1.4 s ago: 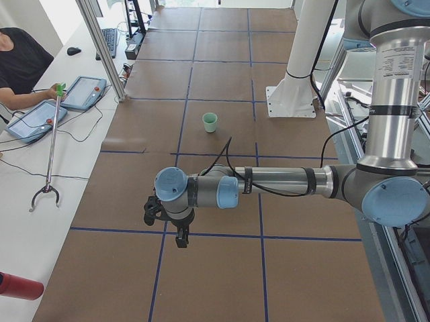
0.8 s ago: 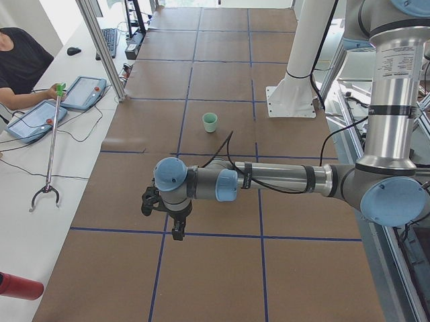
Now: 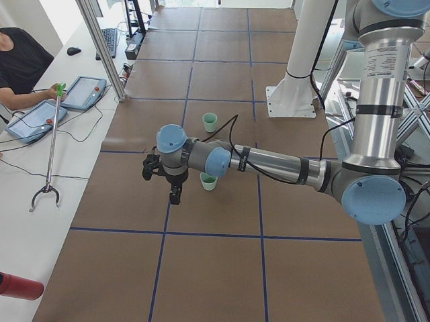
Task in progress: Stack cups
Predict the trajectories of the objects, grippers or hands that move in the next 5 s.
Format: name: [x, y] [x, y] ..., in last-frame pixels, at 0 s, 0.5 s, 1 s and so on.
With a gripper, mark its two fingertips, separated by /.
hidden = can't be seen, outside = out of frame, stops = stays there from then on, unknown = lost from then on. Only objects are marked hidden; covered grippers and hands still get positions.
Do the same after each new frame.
light green cup: [209, 180] [209, 180] [209, 180] [209, 180] [209, 179] [208, 173] [206, 147] [207, 125] [209, 105] [209, 107] [209, 111]
black robot gripper: [174, 205]/[175, 198] [189, 202]/[190, 195] [205, 199]/[205, 191] [209, 197]/[209, 189] [209, 194]/[209, 186] [207, 183]/[207, 178] [204, 156]/[205, 150] [207, 134]/[207, 129] [212, 114]/[210, 110] stops

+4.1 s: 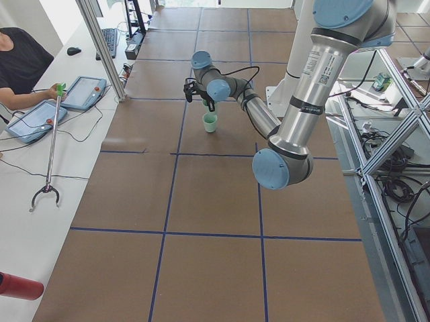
light green cup: [209, 103] [209, 107] [210, 112] [210, 115] [210, 117] stops
black robot gripper: [212, 111]/[210, 107] [212, 114]/[210, 110] [212, 116]/[210, 112] [212, 118]/[209, 114] [212, 119]/[209, 114] [208, 121]/[206, 115] [204, 122]/[202, 117] [192, 145]/[192, 139] [173, 190]/[174, 183] [154, 233]/[157, 226] [165, 244]/[166, 236]

